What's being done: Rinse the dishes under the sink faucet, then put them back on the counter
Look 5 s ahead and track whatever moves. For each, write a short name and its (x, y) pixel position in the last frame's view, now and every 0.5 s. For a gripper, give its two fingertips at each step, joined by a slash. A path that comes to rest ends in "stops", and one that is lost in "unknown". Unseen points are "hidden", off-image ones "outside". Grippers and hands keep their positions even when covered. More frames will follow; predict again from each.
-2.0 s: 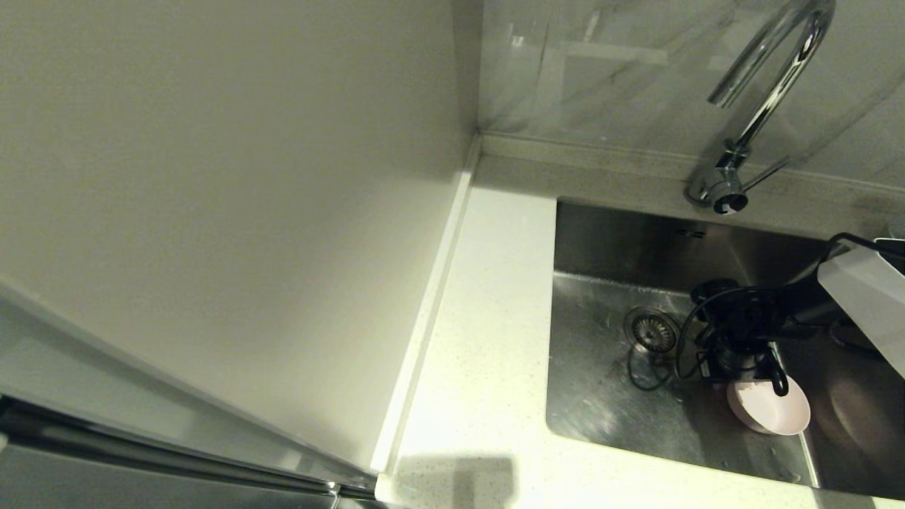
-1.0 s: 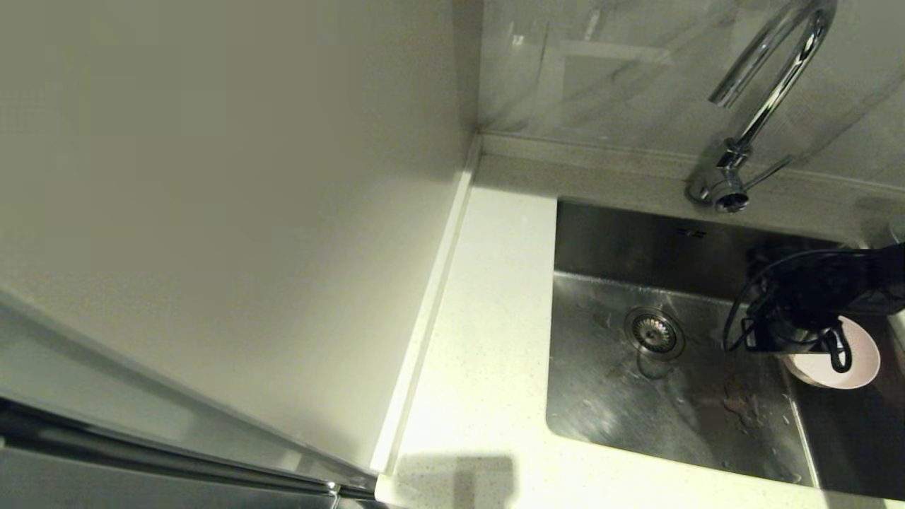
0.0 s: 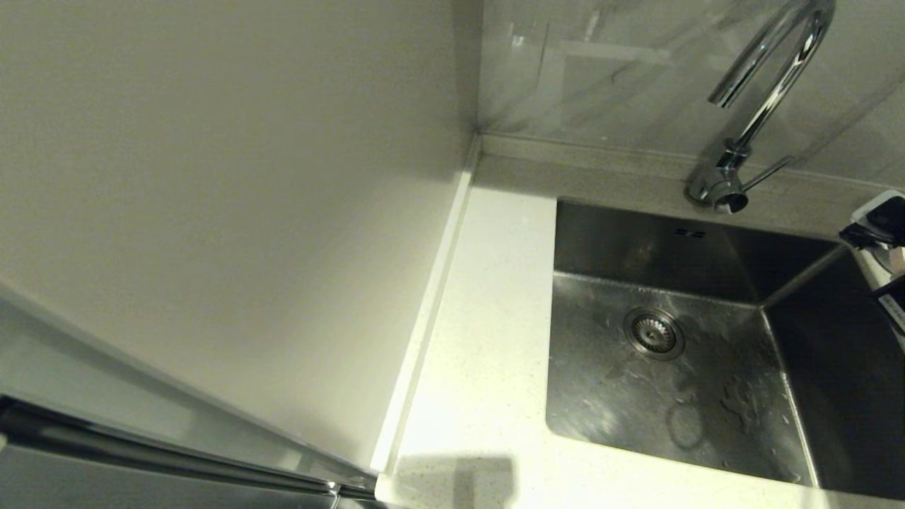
robot's right gripper: (898, 282)/(900, 280) outside outside outside outside outside outside outside outside outside outside

